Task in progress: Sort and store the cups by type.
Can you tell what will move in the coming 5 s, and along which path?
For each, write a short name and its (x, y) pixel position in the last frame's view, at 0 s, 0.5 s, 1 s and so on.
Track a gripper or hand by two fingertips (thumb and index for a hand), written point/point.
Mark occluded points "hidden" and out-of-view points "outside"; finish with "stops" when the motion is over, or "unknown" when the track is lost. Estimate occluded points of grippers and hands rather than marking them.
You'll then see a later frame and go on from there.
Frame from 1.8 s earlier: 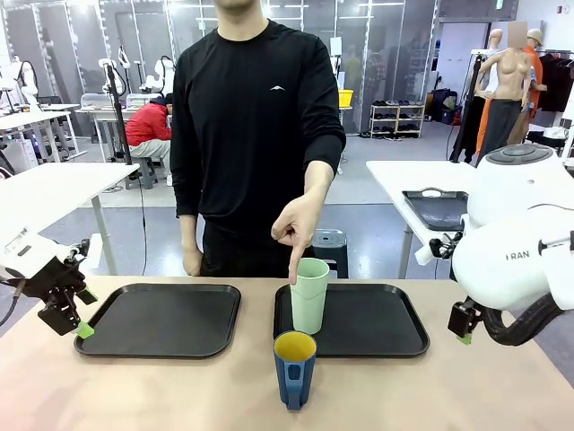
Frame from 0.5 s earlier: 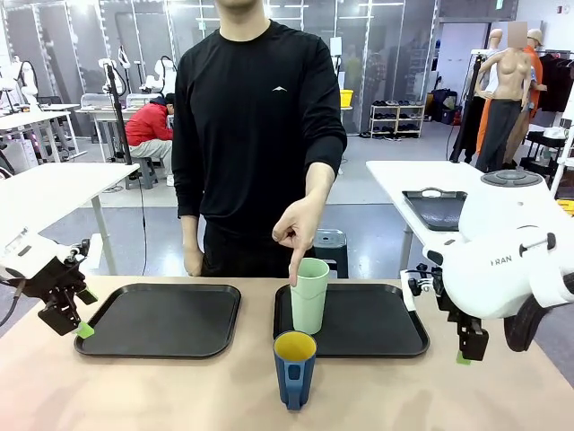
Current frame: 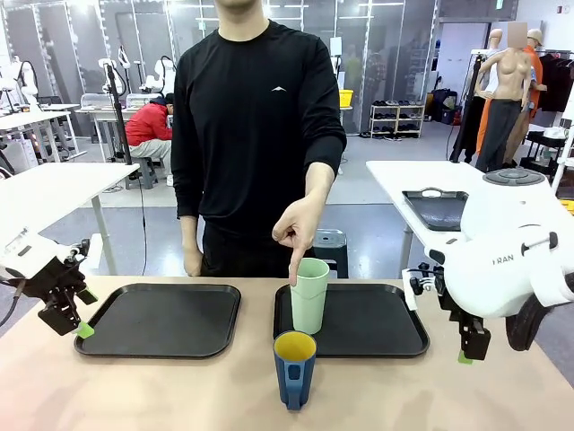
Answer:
robot's right gripper: (457, 321)/(465, 360) (421, 329)/(436, 367) (388, 342)/(406, 383) (374, 342)/(385, 383) (366, 340)/(377, 381) (365, 343)/(376, 384) (342, 346)/(351, 387) (316, 343)/(323, 382) (303, 351)/(310, 389) (294, 353)/(301, 390) (286, 355)/(293, 392)

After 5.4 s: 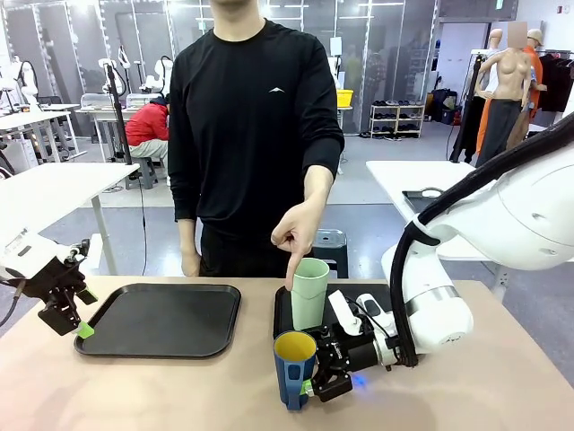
blue mug with yellow interior: (294, 369) (294, 368) (292, 366) (287, 354) (282, 356) (271, 358) (211, 333) (183, 314) (169, 289) (170, 291) (165, 292)
hand on the right: (275, 242)/(289, 290) (271, 236)/(280, 276) (262, 218)/(259, 241) (326, 274)/(331, 282) (330, 274)/(337, 281) (328, 276)/(335, 285) (326, 273)/(334, 282) outside (324, 274)/(331, 281) (325, 274)/(332, 281) outside
robot's right gripper: (281, 355)/(288, 390) (276, 365)/(281, 386) (275, 358)/(282, 387) (266, 345)/(273, 376) (267, 346)/(273, 377) (245, 349)/(252, 381) (195, 324)/(194, 352) (171, 303)/(162, 327) (163, 281)/(148, 302) (167, 278)/(152, 297) (161, 279)/(144, 298)

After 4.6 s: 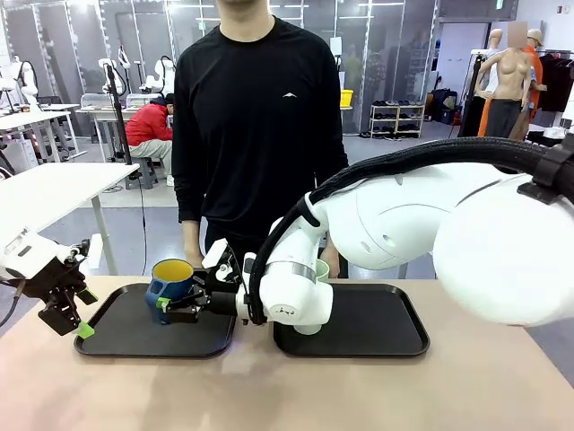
blue mug with yellow interior: (170, 291) (163, 292) (162, 297) (163, 303) (164, 309) stops
robot's right gripper: (167, 278)/(152, 298) (161, 278)/(143, 296) (163, 288)/(144, 306) (169, 290)/(150, 308) (170, 297)/(151, 315) (173, 296)/(151, 317) (178, 298)/(153, 321) (182, 293)/(157, 316) (189, 300)/(164, 322) (198, 307)/(173, 330) (212, 326)/(190, 357)

